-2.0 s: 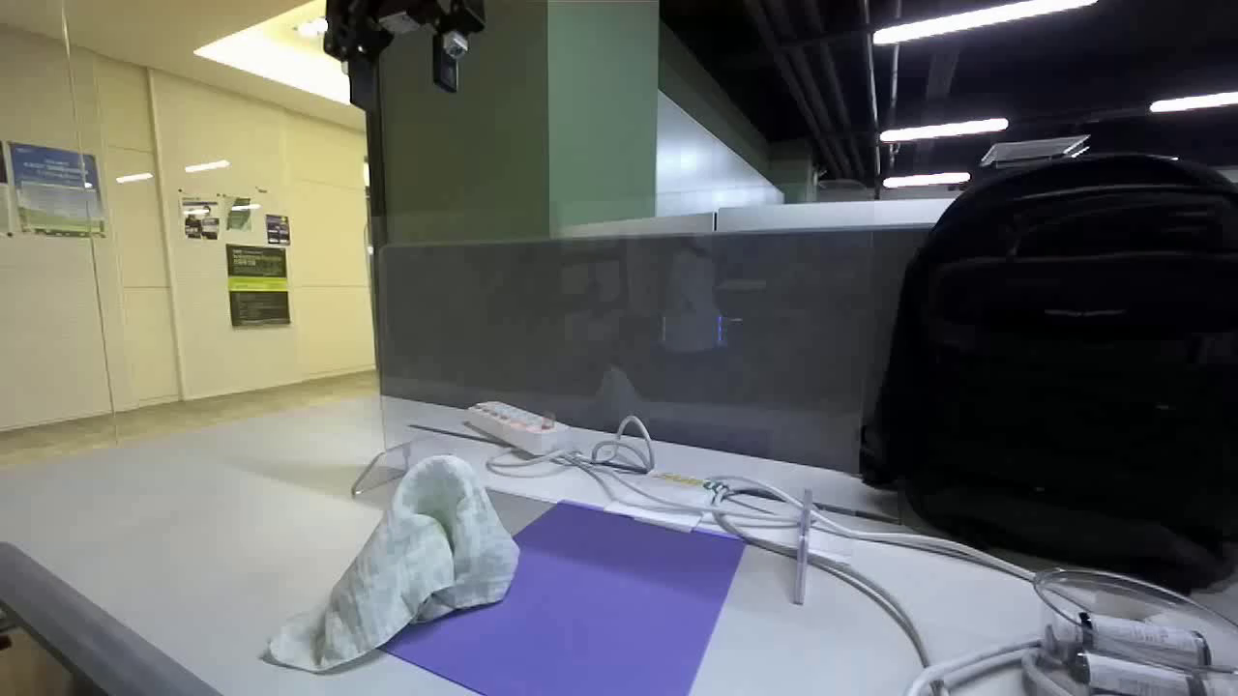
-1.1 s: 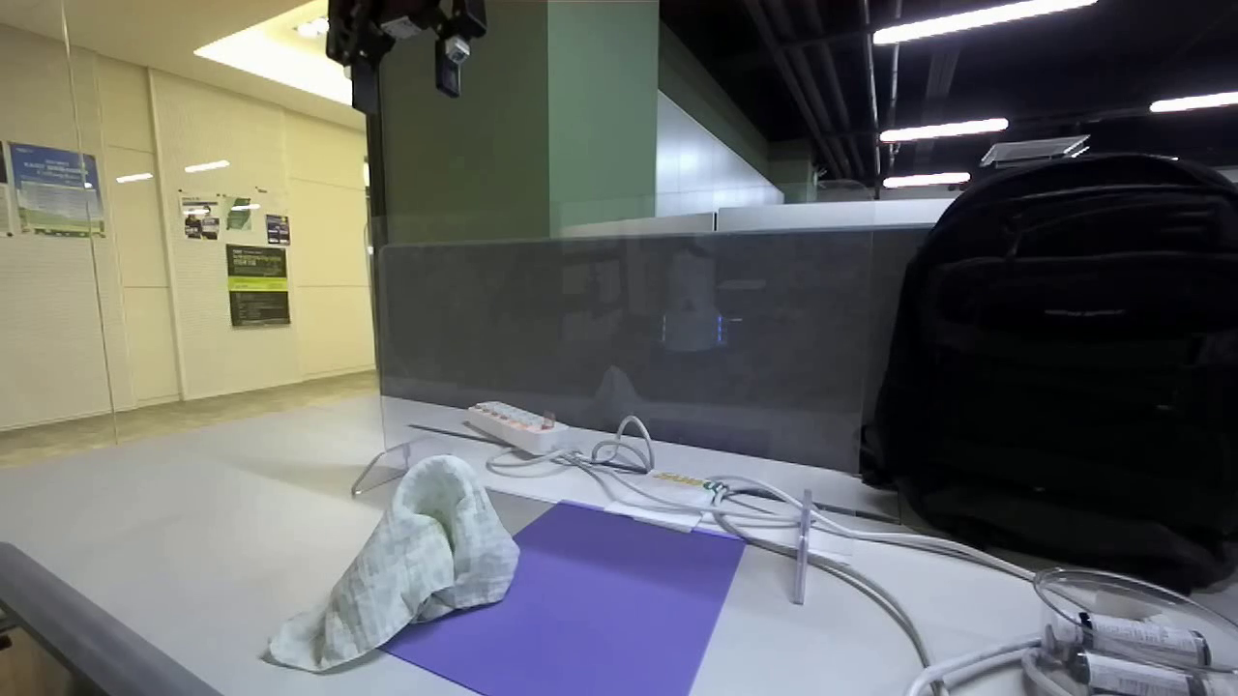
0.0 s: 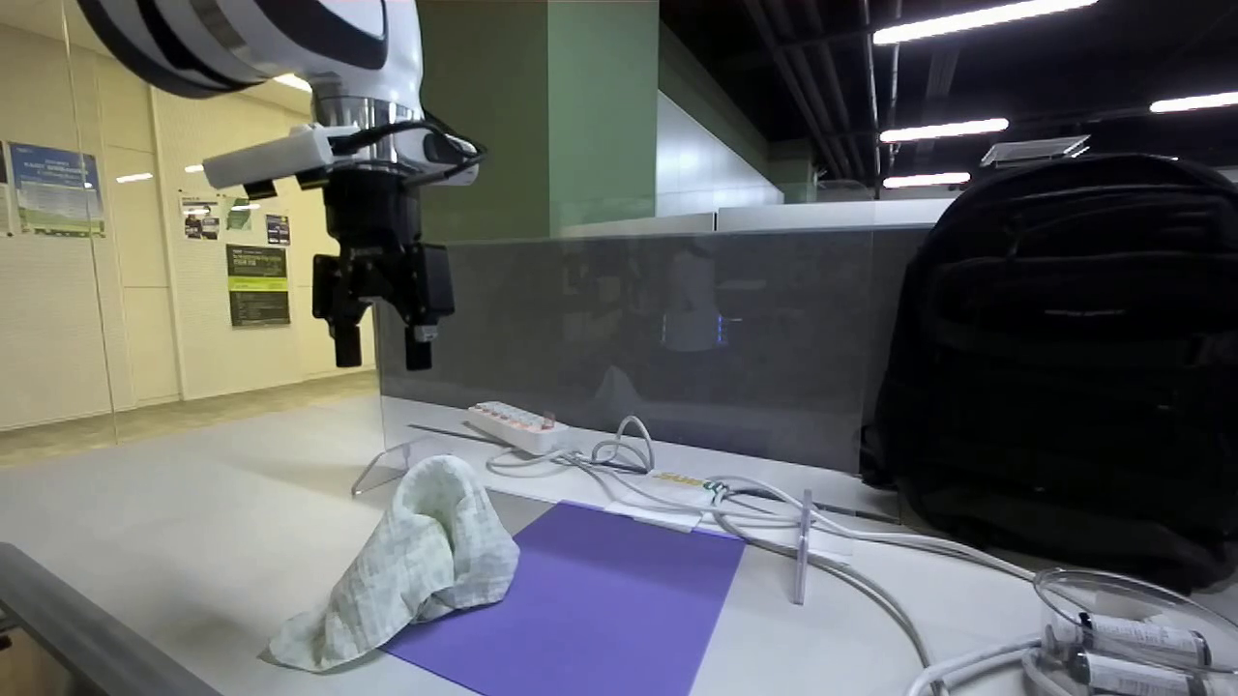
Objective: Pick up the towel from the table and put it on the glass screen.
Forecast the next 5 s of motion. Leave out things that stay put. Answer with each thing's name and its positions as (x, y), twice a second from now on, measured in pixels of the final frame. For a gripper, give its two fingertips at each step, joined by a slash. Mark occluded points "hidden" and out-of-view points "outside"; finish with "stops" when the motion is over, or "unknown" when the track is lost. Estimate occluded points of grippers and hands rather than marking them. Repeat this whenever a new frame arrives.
pale green patterned towel: (408, 566) (408, 566) (408, 566) (408, 567) (410, 565) (423, 512) (442, 381) (463, 340) (485, 300) (512, 242) (550, 171)
gripper: (419, 368)/(353, 366) (434, 388)/(374, 381) (437, 458)/(385, 440) (431, 508)/(395, 491) (416, 510)/(407, 505) (418, 434)/(418, 434) (438, 274)/(437, 274) (438, 290)/(437, 290) (476, 247)/(475, 247) (528, 152)/(527, 152) (574, 81)/(573, 81)

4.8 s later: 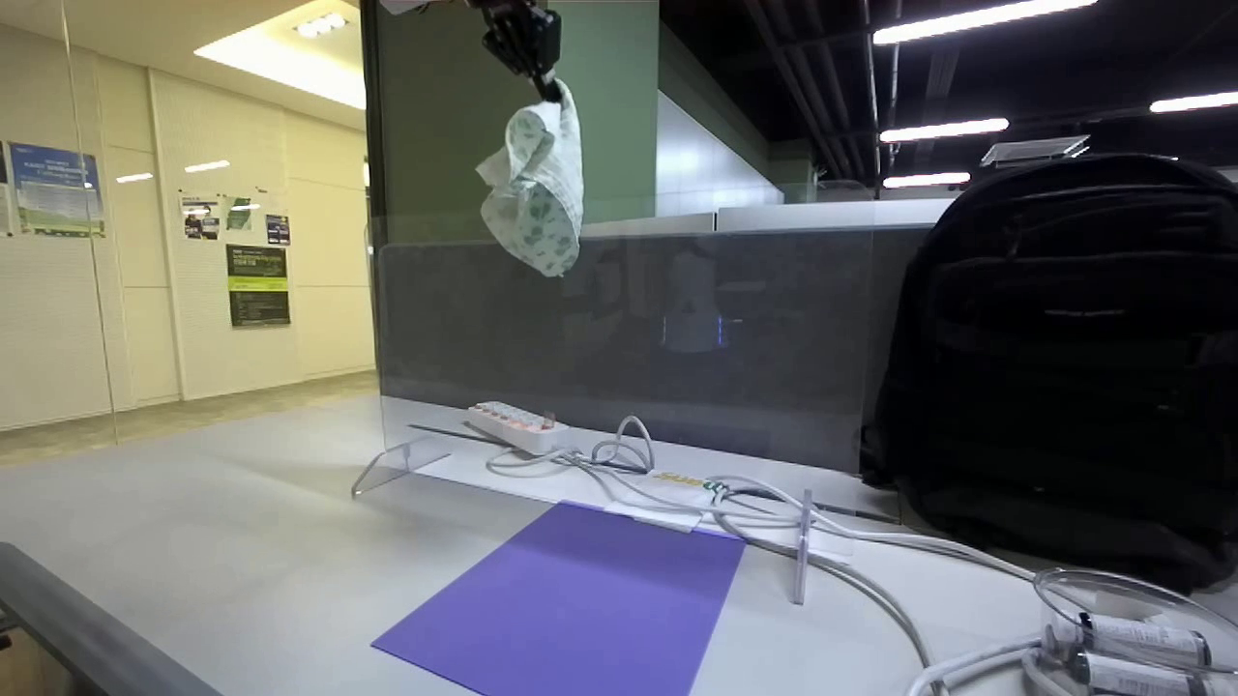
pale green patterned towel: (536, 188) (570, 146) (550, 167) (525, 192) (508, 204) (499, 204) (467, 198) (421, 181) (413, 188) (433, 195) (460, 192)
gripper: (555, 102)/(554, 102) (587, 68)/(587, 68) (585, 73)/(584, 73) (556, 116)/(556, 116) (509, 122)/(508, 122) (490, 123)/(490, 123) (431, 129)/(431, 129) (356, 89)/(356, 89) (383, 111)/(382, 110) (421, 120)/(420, 119) (467, 113)/(466, 112)

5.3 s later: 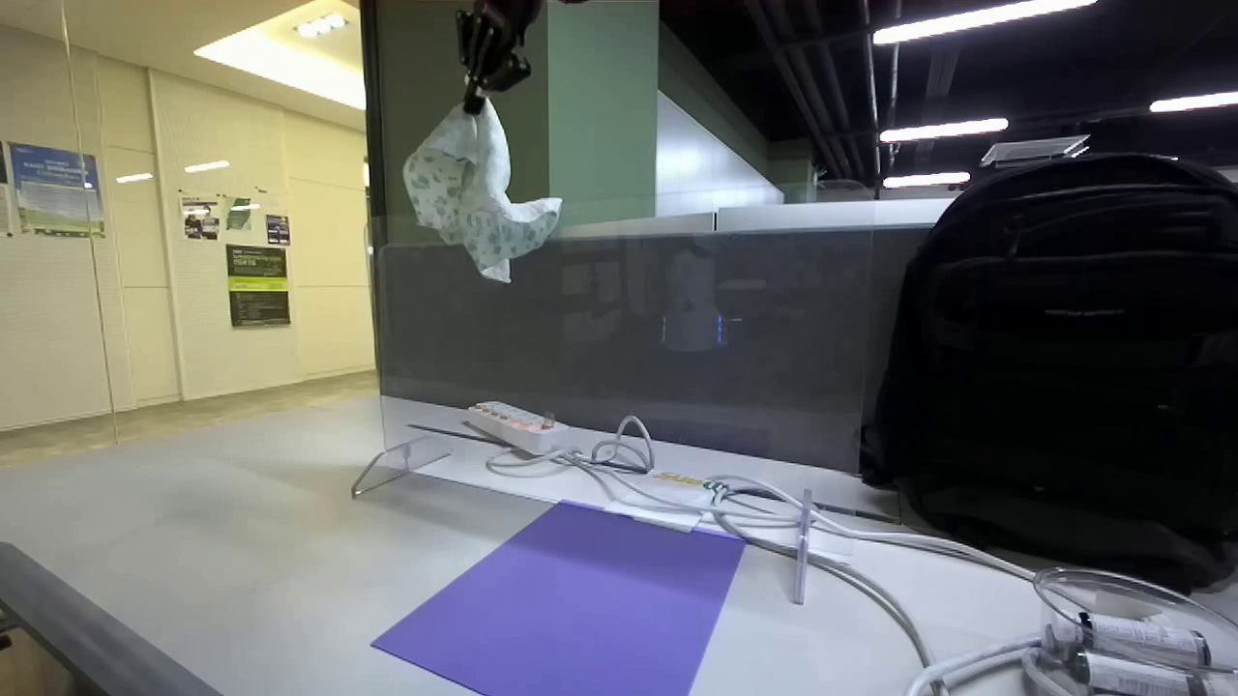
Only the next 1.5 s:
pale green patterned towel: (474, 193) (467, 215) (464, 228) (469, 235)
gripper: (472, 115)/(471, 114) (460, 140)/(460, 139) (451, 160)/(449, 158) (452, 164)/(430, 141)

